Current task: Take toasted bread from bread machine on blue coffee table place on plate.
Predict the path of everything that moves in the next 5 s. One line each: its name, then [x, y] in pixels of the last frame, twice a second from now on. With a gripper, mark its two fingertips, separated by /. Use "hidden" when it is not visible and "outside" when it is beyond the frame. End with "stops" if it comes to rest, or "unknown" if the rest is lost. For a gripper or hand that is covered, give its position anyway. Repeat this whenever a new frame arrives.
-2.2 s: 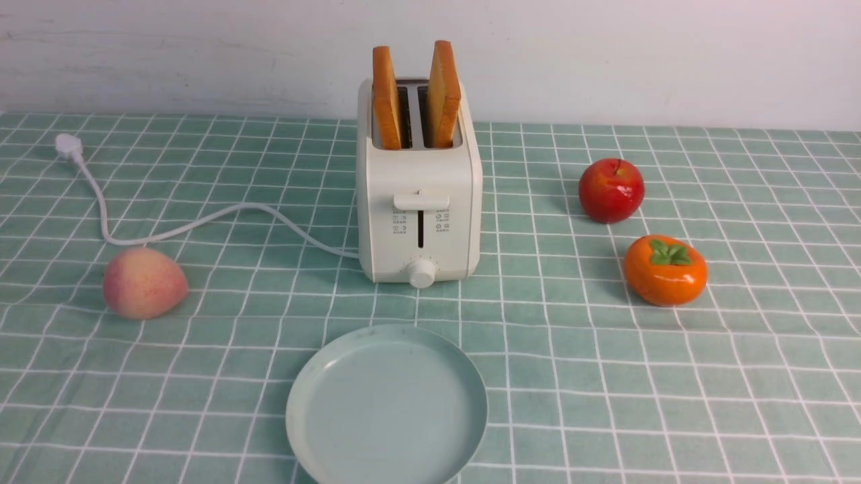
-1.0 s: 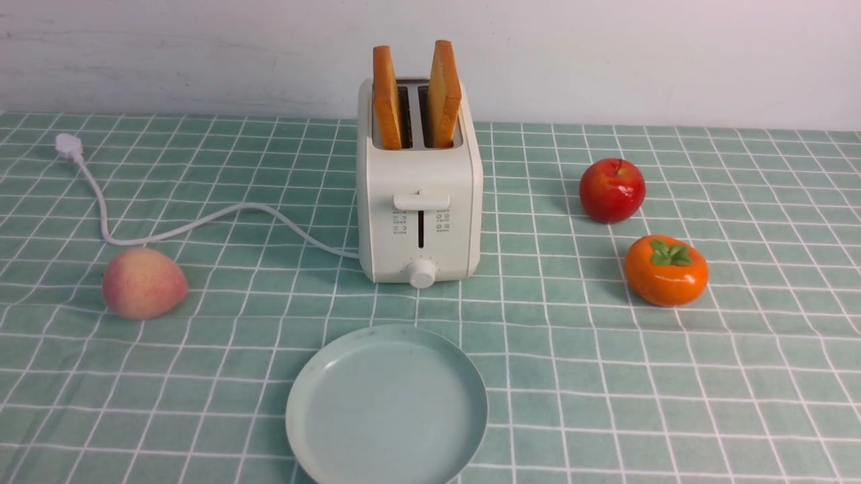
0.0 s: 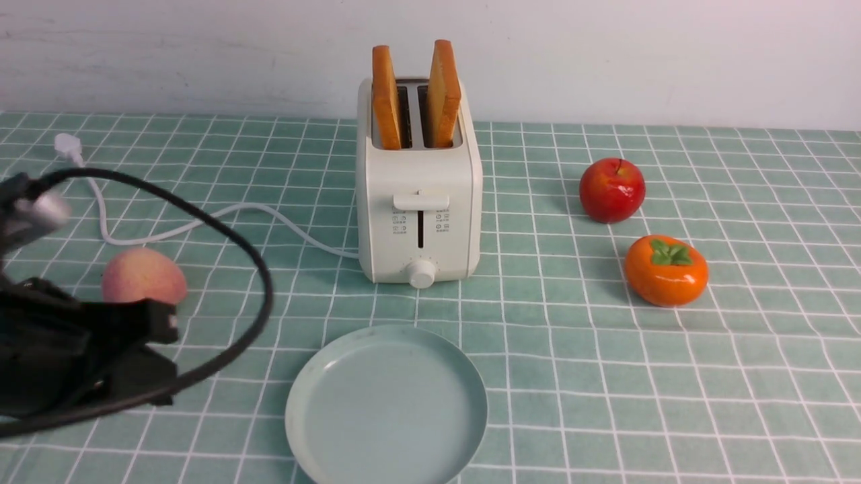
toasted bread slice: [387, 114] [387, 114] [387, 114] [374, 60] [334, 124] [362, 301] [397, 377] [385, 404] stops
toasted bread slice: [443, 110] [443, 110] [443, 110] [443, 110] [443, 110] [443, 110] [443, 110] [443, 110] [444, 104] [445, 96] [446, 88]
robot's left gripper: [168, 379]/[168, 379] [342, 148]/[342, 148] [364, 62]/[393, 56] [381, 89]/[398, 85] [295, 3]/[307, 2] [352, 298]/[362, 295] [384, 337]/[408, 327] [277, 360]/[325, 352] [157, 343]/[157, 343] [72, 439]/[72, 439] [69, 459]/[69, 459]
robot's right gripper: outside outside [822, 459]/[823, 459] [820, 454]/[821, 453] [821, 439]/[824, 439] [812, 434]/[814, 434] [802, 412]/[806, 412] [802, 297]/[806, 297] [610, 163]/[616, 163] [443, 72]/[493, 67] [454, 87]/[463, 86]

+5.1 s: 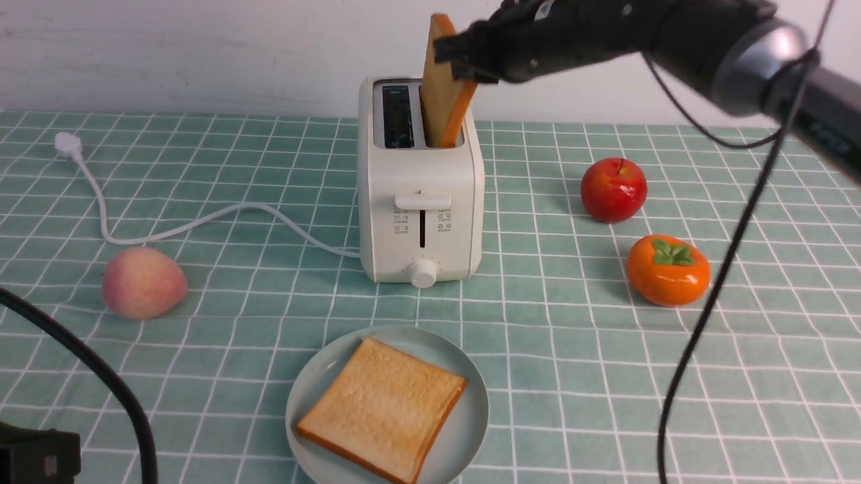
toasted bread slice: [447, 86] [435, 184] [422, 282] [410, 380] [415, 387] [419, 393] [424, 399] stops
robot's left gripper: [69, 456]/[69, 456] [37, 416]/[37, 416] [36, 419]/[36, 419] [35, 424]/[35, 424] [31, 423]/[31, 423] [32, 380]/[32, 380] [34, 351]/[34, 351] [42, 406]/[42, 406] [47, 408]/[47, 408] [17, 428]/[17, 428] outside
robot's right gripper: [459, 61]/[470, 61] [546, 72]/[557, 71] [409, 272]/[417, 278] [433, 328]/[464, 334] [535, 203]/[576, 199] outside outside outside outside stops

